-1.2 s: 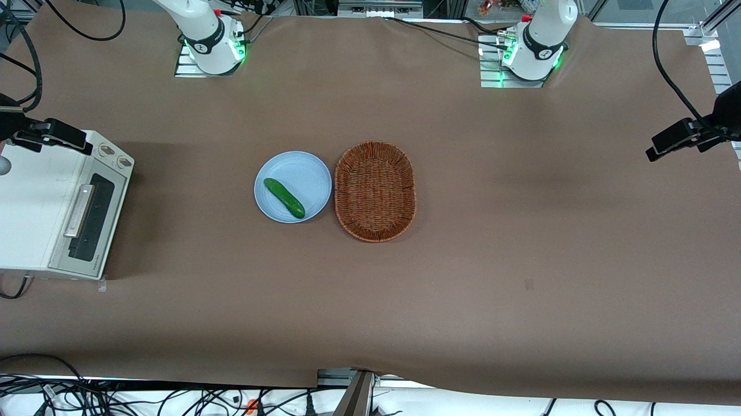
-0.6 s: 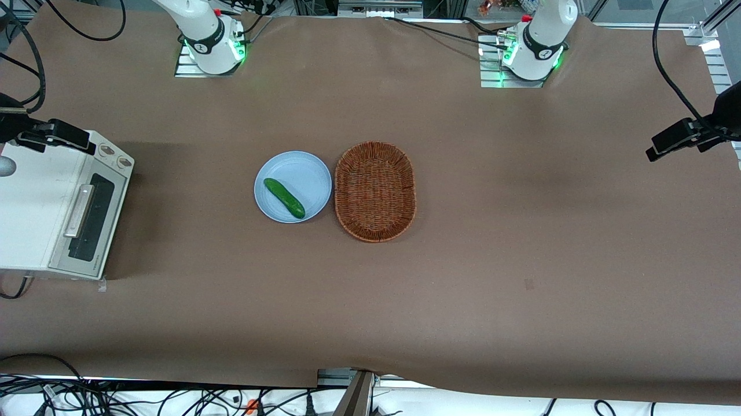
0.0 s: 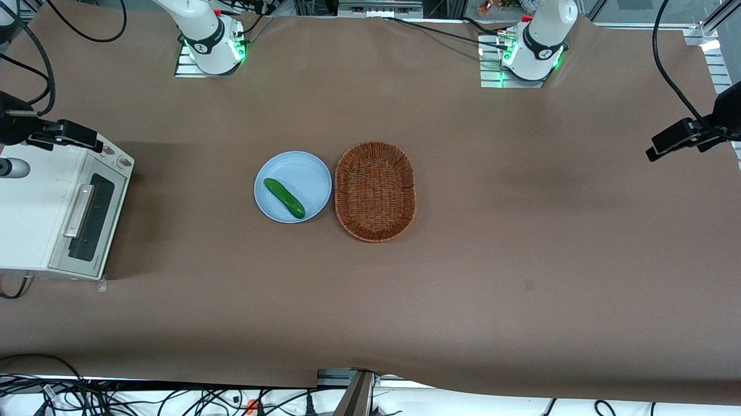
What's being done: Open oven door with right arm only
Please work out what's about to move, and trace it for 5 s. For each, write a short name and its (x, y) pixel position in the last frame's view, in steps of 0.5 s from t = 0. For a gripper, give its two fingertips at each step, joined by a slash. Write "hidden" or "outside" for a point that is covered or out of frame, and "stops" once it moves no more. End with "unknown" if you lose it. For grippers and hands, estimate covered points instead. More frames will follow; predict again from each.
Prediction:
oven door with glass window: (89, 216) (89, 216) (89, 216) (89, 216) (89, 216) (89, 216) (89, 216) (89, 216) (90, 216) (101, 215) (114, 216)
left gripper: (103, 149)/(97, 136) (118, 149)/(114, 137) (132, 163)/(129, 155) (134, 180)/(132, 174) (120, 193)/(116, 188) (99, 204)/(90, 202) (87, 209)/(75, 208) (85, 210)/(76, 209) (86, 210)/(78, 209) (102, 208)/(94, 207) (122, 211)/(115, 209)

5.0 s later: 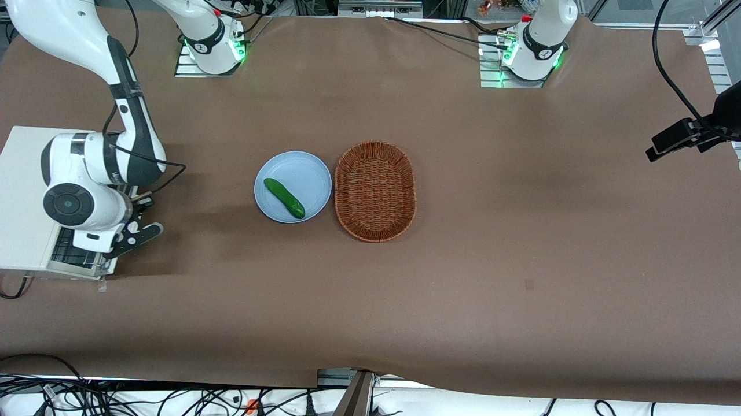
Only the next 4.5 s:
oven door with glass window: (115, 216) (124, 221) (134, 226) (140, 229) stops
left gripper: (124, 211)/(117, 209) (139, 217)/(134, 214) (155, 224)/(152, 220) (169, 228)/(166, 222) (179, 221)/(175, 215) (172, 208)/(169, 200) (136, 191)/(131, 179) (100, 171)/(94, 155) (85, 160)/(79, 142) (80, 156)/(74, 138)

